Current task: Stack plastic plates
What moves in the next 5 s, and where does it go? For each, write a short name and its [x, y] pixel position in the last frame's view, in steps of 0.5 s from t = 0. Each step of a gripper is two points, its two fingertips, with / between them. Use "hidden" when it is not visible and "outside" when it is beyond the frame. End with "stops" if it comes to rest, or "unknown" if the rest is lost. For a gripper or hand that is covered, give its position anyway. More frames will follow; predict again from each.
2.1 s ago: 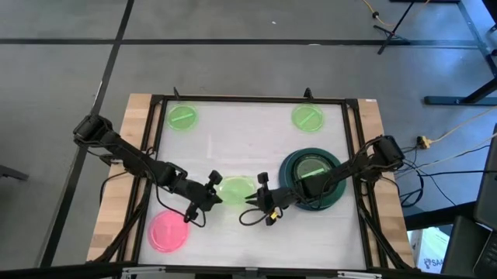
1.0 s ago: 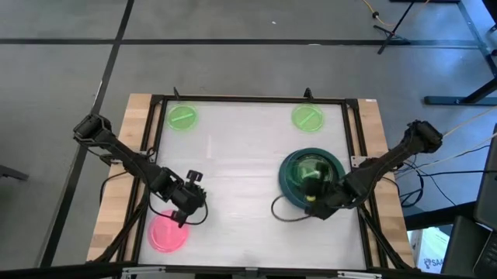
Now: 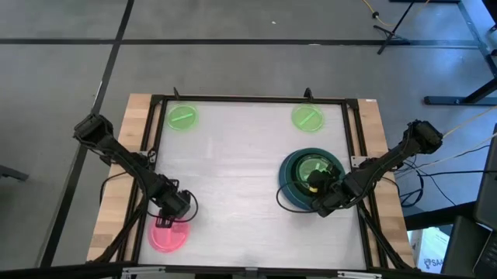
translucent pink plastic plate: [168, 231] [168, 227] [186, 230] [201, 223] [215, 213] [228, 202] [228, 196] [243, 182] [272, 171] [287, 171] [302, 171]
robot's left gripper: [172, 207]/[171, 213] [172, 208]/[172, 211] [188, 211]/[188, 211] [213, 202]/[213, 202] [223, 188]/[223, 188] [224, 184]/[224, 184] [225, 181]/[225, 184] [216, 166]/[216, 171] [216, 173]/[216, 178] stops
robot's right gripper: [307, 189]/[313, 180] [307, 190]/[313, 180] [291, 195]/[294, 183] [263, 219]/[261, 206] [246, 215]/[242, 205] [245, 207]/[242, 202] [244, 203]/[244, 202] [255, 194]/[255, 194] [288, 185]/[288, 185] [311, 185]/[311, 185] [315, 190]/[316, 188]

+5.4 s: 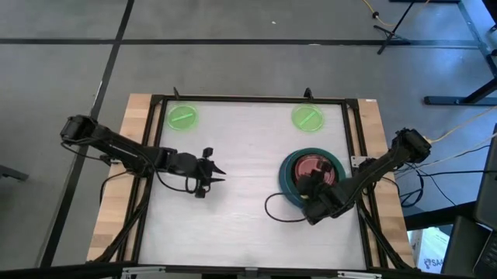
translucent green plastic plate: [308, 118] [308, 118] [307, 118] [305, 117] [302, 120] [298, 142] [304, 170] [312, 170] stops
robot's left gripper: [226, 175]/[225, 180] [225, 170]/[224, 175] [224, 175]/[223, 180] [223, 176]/[223, 181] [223, 176]/[222, 181] [222, 179]/[221, 184] [223, 176]/[222, 182] [223, 173]/[222, 181] [220, 159]/[221, 166] [195, 130]/[199, 136] [191, 128]/[195, 134]
robot's right gripper: [302, 181]/[306, 174] [292, 141]/[297, 135] [293, 126]/[298, 122] [293, 126]/[296, 123] [292, 126]/[292, 126] [291, 154]/[291, 154] [302, 189]/[302, 189] [309, 187]/[311, 184] [296, 183]/[301, 174] stops

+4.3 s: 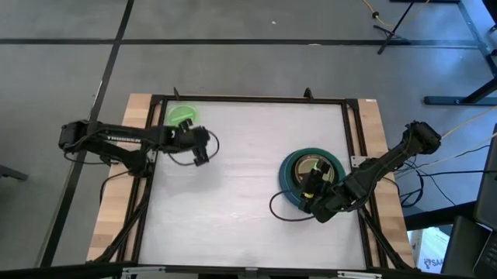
translucent green plastic plate: [182, 117] [183, 117] [184, 117] [182, 114] [187, 113] [206, 129] [229, 164] [235, 178] [237, 177] [249, 172] [303, 171]
robot's left gripper: [204, 138]/[207, 145] [190, 126]/[194, 132] [192, 127]/[196, 133] [187, 121]/[192, 127] [190, 127]/[191, 127] [206, 143]/[206, 143] [220, 177]/[220, 177] [224, 190]/[224, 191] [227, 189]/[226, 189] [221, 185]/[219, 190] [219, 186]/[217, 192]
robot's right gripper: [294, 184]/[298, 175] [294, 184]/[298, 174] [294, 182]/[298, 172] [294, 181]/[298, 172] [294, 181]/[298, 172] [290, 178]/[294, 169] [265, 187]/[266, 177] [243, 197]/[241, 188] [242, 191]/[242, 191] [250, 184]/[250, 184] [297, 183]/[298, 183]

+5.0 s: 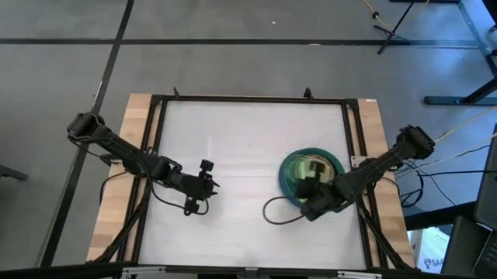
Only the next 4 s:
translucent green plastic plate: [303, 171] [313, 169] stops
robot's left gripper: [219, 186]/[217, 192] [221, 187]/[220, 193] [228, 182]/[226, 188] [221, 154]/[221, 160] [205, 147]/[206, 149] [199, 152]/[199, 153] stops
robot's right gripper: [297, 183]/[298, 183] [305, 182]/[307, 178] [294, 181]/[296, 170] [289, 162]/[290, 157] [296, 158]/[296, 158] [305, 157]/[305, 157] [311, 164]/[311, 164] stops

